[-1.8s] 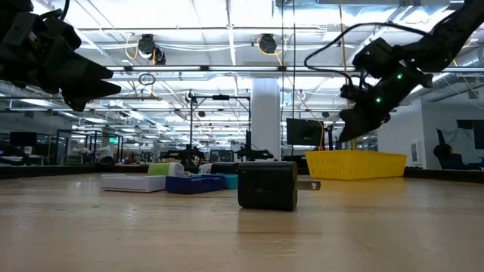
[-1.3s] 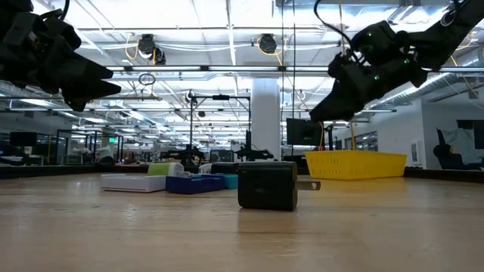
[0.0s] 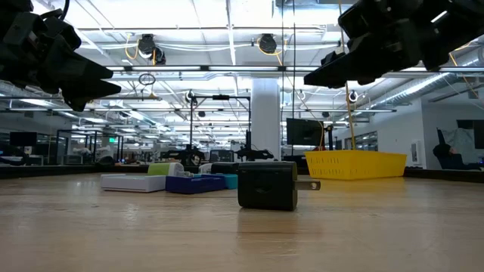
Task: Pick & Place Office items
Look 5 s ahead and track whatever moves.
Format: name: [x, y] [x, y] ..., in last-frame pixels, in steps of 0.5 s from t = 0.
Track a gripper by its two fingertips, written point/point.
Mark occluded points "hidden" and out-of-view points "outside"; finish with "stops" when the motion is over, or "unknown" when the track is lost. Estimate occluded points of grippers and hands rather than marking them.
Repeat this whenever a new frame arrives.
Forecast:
black wall charger: [269, 186] [269, 186] [269, 186] [269, 186] [269, 186] [269, 186] [269, 186] [269, 186] [269, 186] [268, 176] [288, 119]
robot's left gripper: [120, 89]/[112, 75] [120, 89]/[112, 75] [120, 89]/[112, 75] [124, 69]/[116, 52] [124, 45]/[116, 25] stops
robot's right gripper: [314, 75]/[303, 81] [308, 80]/[299, 88] [312, 72]/[299, 83] [371, 22]/[324, 52] [383, 8]/[330, 43] [357, 54]/[318, 85] [298, 112]/[286, 127] [283, 132]/[271, 146] [285, 192]/[274, 187] [282, 189]/[274, 185] [294, 108]/[290, 109]

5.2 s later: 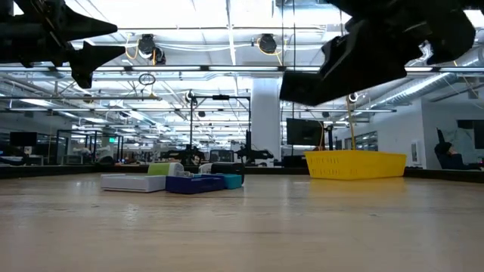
black wall charger: [302, 88] [318, 97] [335, 107] [350, 115] [358, 121] [365, 126] [338, 118] [335, 115] [356, 133] [369, 140] [370, 150]
robot's right gripper: [310, 94]/[304, 95] [327, 75]/[322, 80] [320, 106]/[325, 107] [346, 123]/[355, 123] [355, 128]/[364, 129] [360, 131]/[369, 132] [335, 117]/[337, 122] [331, 119]/[333, 124] [354, 135]/[362, 136] [370, 144]/[379, 142] [369, 153]/[378, 151]

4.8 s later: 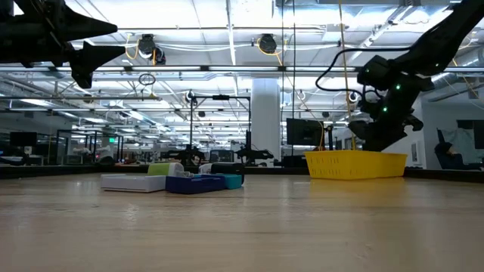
robot's left gripper: [125, 47]/[117, 28] [125, 47]/[117, 28] [125, 47]/[117, 28] [125, 47]/[117, 28] [125, 47]/[117, 28] [125, 47]/[118, 28] [127, 56]/[122, 36] [127, 66]/[123, 48] [139, 76]/[134, 52] [173, 104]/[163, 90] [143, 172]/[128, 177]
robot's right gripper: [370, 151]/[379, 149] [367, 155]/[377, 153] [364, 155]/[376, 152] [327, 142]/[335, 145] [300, 98]/[296, 108] [303, 66]/[291, 75] [294, 77]/[286, 85] [294, 78]/[286, 86] [294, 78]/[286, 86] [294, 78]/[287, 86] [295, 82]/[288, 90]

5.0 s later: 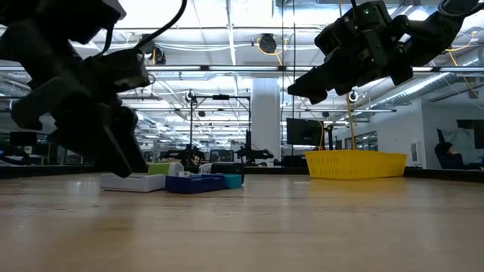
white plastic case: [132, 183] [116, 175] [116, 176] [157, 180] [154, 184] [161, 188] [181, 191] [189, 191] [191, 191] [195, 192] [210, 194]
green and white charger: [166, 175] [166, 175] [166, 175] [166, 175] [166, 175] [166, 175] [166, 175] [166, 175] [166, 175] [166, 175] [153, 175]
robot's left gripper: [143, 172]/[128, 177] [129, 179]/[105, 188] [121, 182]/[104, 188] [152, 154]/[152, 154] [167, 145]/[164, 138] [158, 203]/[146, 200] [161, 201]/[135, 212] [175, 162]/[168, 142] [180, 150]/[173, 145] [216, 142]/[201, 141] [218, 181]/[200, 189]

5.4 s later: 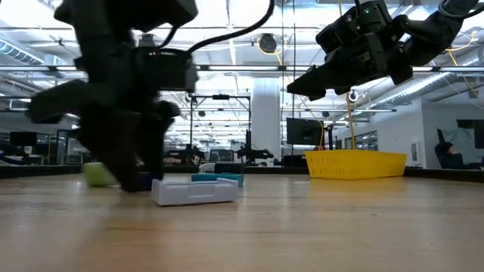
dark blue plastic case: [138, 181] [65, 183] [57, 183] [62, 183] [89, 182] [89, 182] [84, 179] [75, 174] [84, 173] [139, 148] [243, 92]
green and white charger: [101, 175] [49, 174] stops
robot's left gripper: [138, 189]/[112, 200] [146, 137]/[132, 129] [66, 176]/[90, 177] [80, 175]/[98, 173] [89, 153]/[101, 152] [63, 158]/[83, 163] [69, 178]/[91, 180] [50, 186]/[74, 191] [54, 188]/[60, 190] [134, 157]/[136, 158] [241, 108]/[244, 106]
robot's right gripper: [295, 82]/[287, 89] [293, 85]/[286, 91] [293, 85]/[286, 91] [293, 85]/[286, 91] [293, 85]/[286, 91] [293, 84]/[286, 91] [293, 84]/[286, 91] [293, 84]/[286, 91] [292, 82]/[285, 88] [292, 79]/[285, 85] [292, 54]/[280, 67]

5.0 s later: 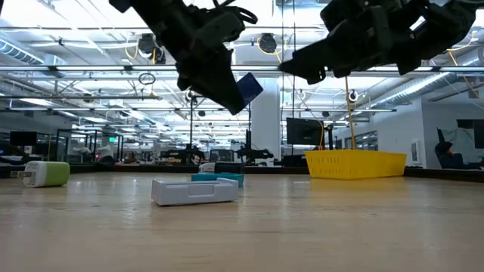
dark blue plastic case: [243, 92] [265, 65] [266, 62] [266, 62] [265, 70] [292, 95] [307, 112] [323, 129] [338, 147] hidden hidden
robot's left gripper: [241, 108]/[244, 106] [267, 83]/[269, 81] [269, 80]/[272, 78] [269, 80]/[272, 77] [252, 50]/[257, 39] [226, 46]/[228, 35] [206, 86]/[210, 75] stops
robot's right gripper: [292, 54]/[280, 67] [276, 50]/[266, 65] [271, 55]/[263, 69] [270, 58]/[267, 62] [268, 64]/[267, 67] [293, 92]/[293, 93] [334, 129]/[336, 128] [339, 143]/[340, 142] [338, 144]/[340, 143] [335, 145]/[338, 144] [320, 130]/[325, 133]

